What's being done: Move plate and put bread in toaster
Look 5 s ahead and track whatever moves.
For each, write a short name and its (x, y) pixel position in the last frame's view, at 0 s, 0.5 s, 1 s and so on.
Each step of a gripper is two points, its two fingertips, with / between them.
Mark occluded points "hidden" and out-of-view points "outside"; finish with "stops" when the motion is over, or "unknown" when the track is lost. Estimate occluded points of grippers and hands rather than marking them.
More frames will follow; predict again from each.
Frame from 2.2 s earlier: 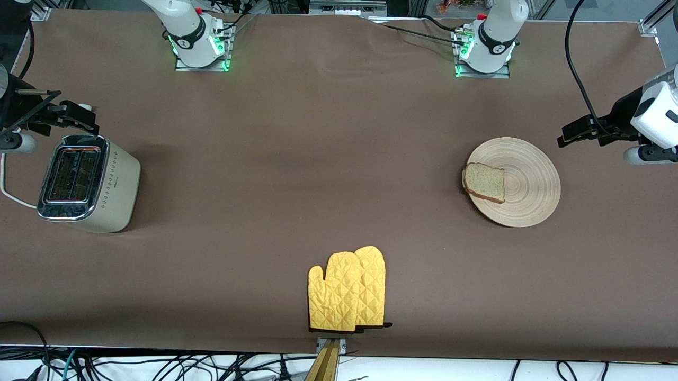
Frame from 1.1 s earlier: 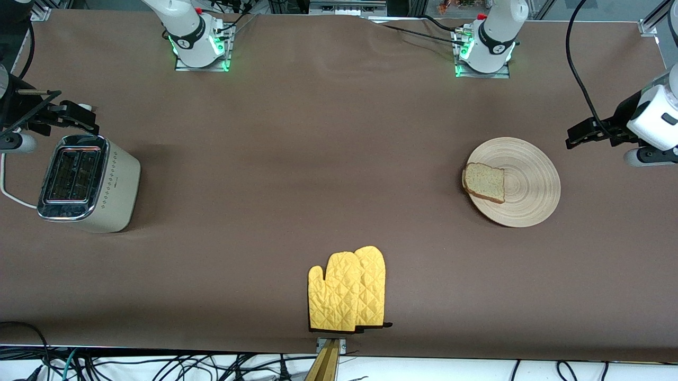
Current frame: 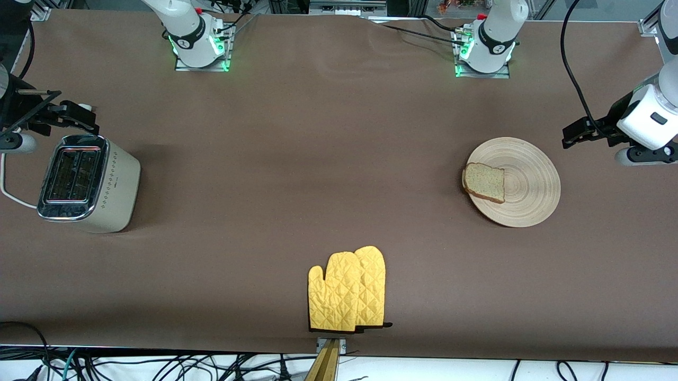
robot's left gripper: (565, 144)/(607, 142) (565, 144)/(607, 142) (565, 144)/(607, 142) (565, 144)/(606, 142) (565, 145)/(606, 142) (562, 147)/(603, 144) (566, 154)/(607, 151) (600, 182)/(636, 181) (613, 188)/(641, 194) (594, 187)/(606, 197) (579, 183)/(583, 193)

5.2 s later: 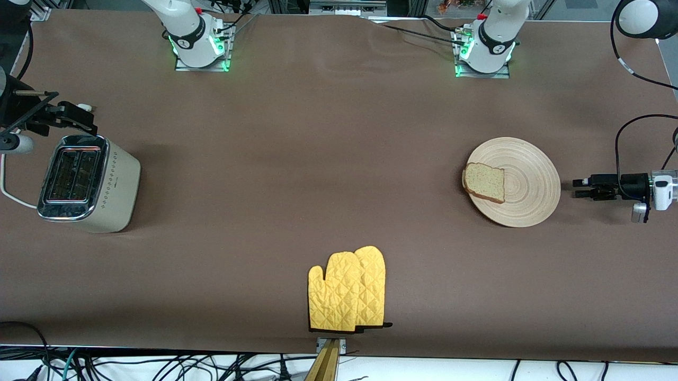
round wooden plate: (513, 182) (513, 182) (512, 182) (511, 182) (511, 182) (499, 186) (469, 197) (425, 203) (385, 198) (347, 194) (333, 195)
slice of bread: (484, 182) (484, 182) (484, 183) (483, 183) (482, 184) (470, 188) (438, 199) (389, 207) (351, 202) (314, 198) (301, 200)
robot's left gripper: (573, 184)/(576, 193) (565, 180)/(563, 190) (551, 177)/(549, 186) (535, 180)/(534, 182) (534, 181)/(534, 182) (523, 185)/(522, 186) (497, 197)/(497, 198) (452, 202)/(452, 203) (404, 196)/(405, 197) (375, 190)/(376, 191) (361, 191)/(362, 191)

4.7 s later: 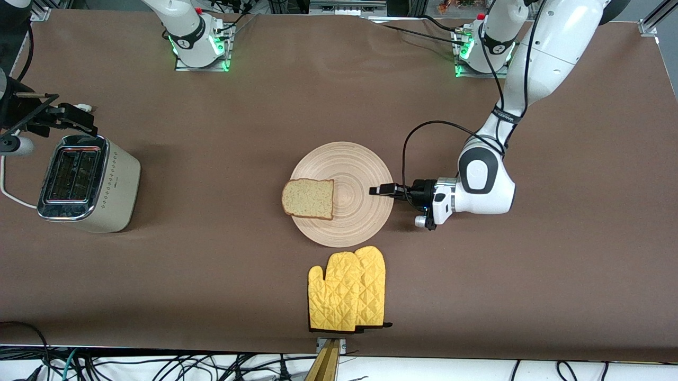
robot's left gripper: (369, 190)/(371, 191) (358, 190)/(359, 190) (355, 190)/(357, 191) (356, 191)/(358, 192) (361, 195)/(371, 199) (403, 213)/(417, 217) (464, 201)/(487, 206) (513, 173)/(548, 177) (541, 150)/(581, 153) (550, 141)/(590, 142) (562, 141)/(603, 141)
robot's right gripper: (50, 133)/(94, 133) (50, 133)/(94, 133) (54, 135)/(97, 134) (78, 141)/(119, 138) (99, 153)/(138, 150) (146, 173)/(178, 169) (215, 190)/(243, 190) (250, 194)/(275, 196) (267, 193)/(291, 195) (271, 192)/(294, 195) (281, 193)/(291, 194)

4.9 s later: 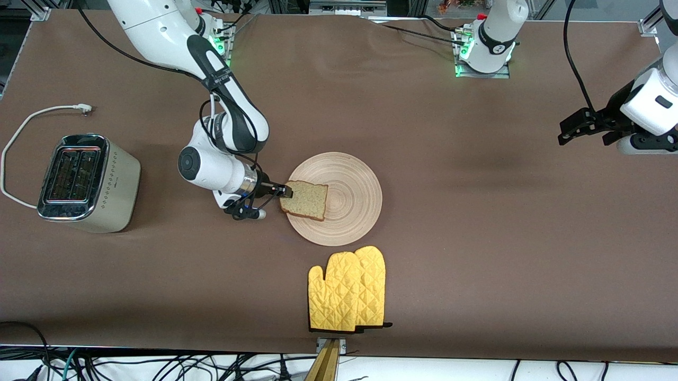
round wooden plate: (335, 199) (336, 201) (338, 202) (336, 200) (332, 197) (322, 195) stops
slice of bread: (304, 200) (307, 199) (308, 200) (306, 199) (303, 198) (293, 198) (283, 199) (253, 204) (202, 186) (135, 156) (71, 145)
robot's right gripper: (279, 193)/(291, 195) (286, 192)/(291, 192) (289, 193)/(291, 193) (286, 193)/(289, 193) (282, 194)/(285, 194) (271, 197)/(274, 196) (263, 199)/(266, 198) (233, 199)/(236, 198) (186, 175)/(191, 175) (113, 145)/(118, 145) (43, 133)/(48, 133)

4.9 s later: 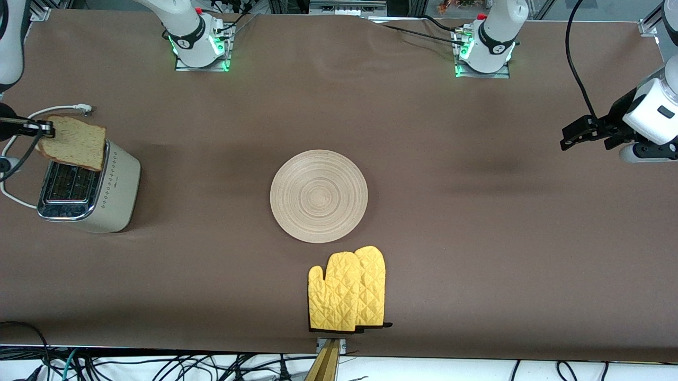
slice of bread: (73, 143) (56, 159) (53, 167) (57, 170) (61, 169) (65, 172) (68, 176) (70, 178) stops
robot's right gripper: (47, 133)/(52, 133) (32, 149)/(37, 150) (28, 158)/(33, 158) (34, 163)/(39, 163) (38, 161)/(43, 161) (46, 166)/(51, 166) (68, 176)/(73, 176) (77, 180)/(81, 181) (64, 185)/(92, 189) (41, 177)/(80, 181) (39, 158)/(80, 160)

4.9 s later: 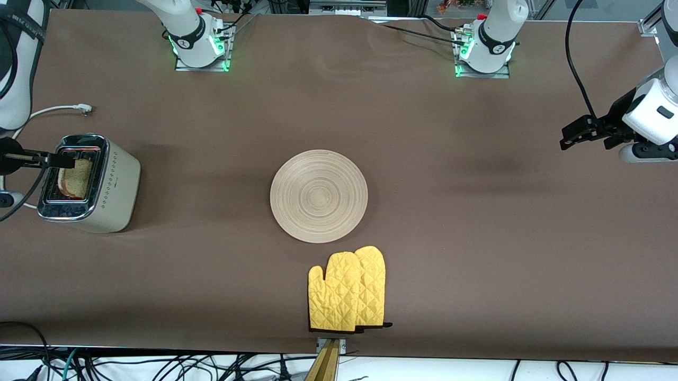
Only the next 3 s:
robot's left gripper: (563, 146)/(603, 145) (563, 146)/(603, 145) (563, 146)/(603, 145) (563, 146)/(603, 145) (561, 145)/(602, 145) (555, 142)/(596, 142) (550, 140)/(591, 141)
robot's right gripper: (31, 159)/(73, 162) (68, 157)/(109, 155) (84, 153)/(125, 146) (83, 154)/(124, 144) (38, 135)/(83, 129) (43, 129)/(87, 127) (46, 132)/(89, 130)

